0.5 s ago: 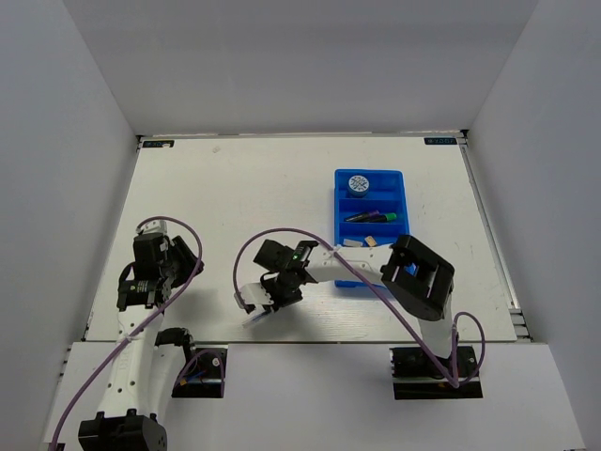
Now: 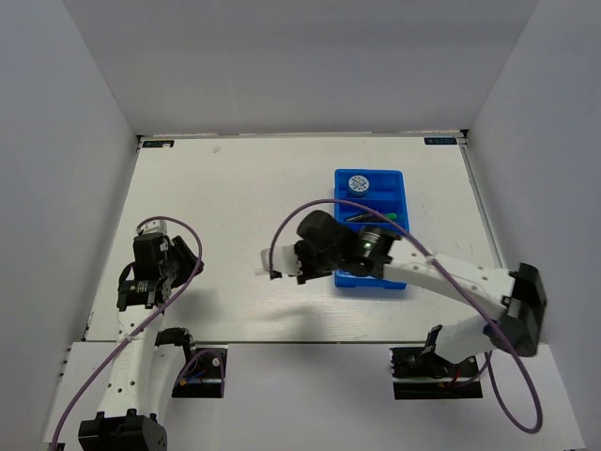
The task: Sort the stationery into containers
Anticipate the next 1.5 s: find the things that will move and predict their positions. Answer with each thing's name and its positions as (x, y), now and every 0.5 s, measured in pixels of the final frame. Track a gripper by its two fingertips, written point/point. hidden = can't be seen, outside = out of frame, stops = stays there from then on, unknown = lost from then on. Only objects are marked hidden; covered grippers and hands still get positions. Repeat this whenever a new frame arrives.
blue pen: (280, 272) (362, 270) stops
robot's right gripper: (302, 263)/(302, 263) (382, 247)/(382, 247) (391, 268)/(391, 267) (388, 252)/(388, 248)

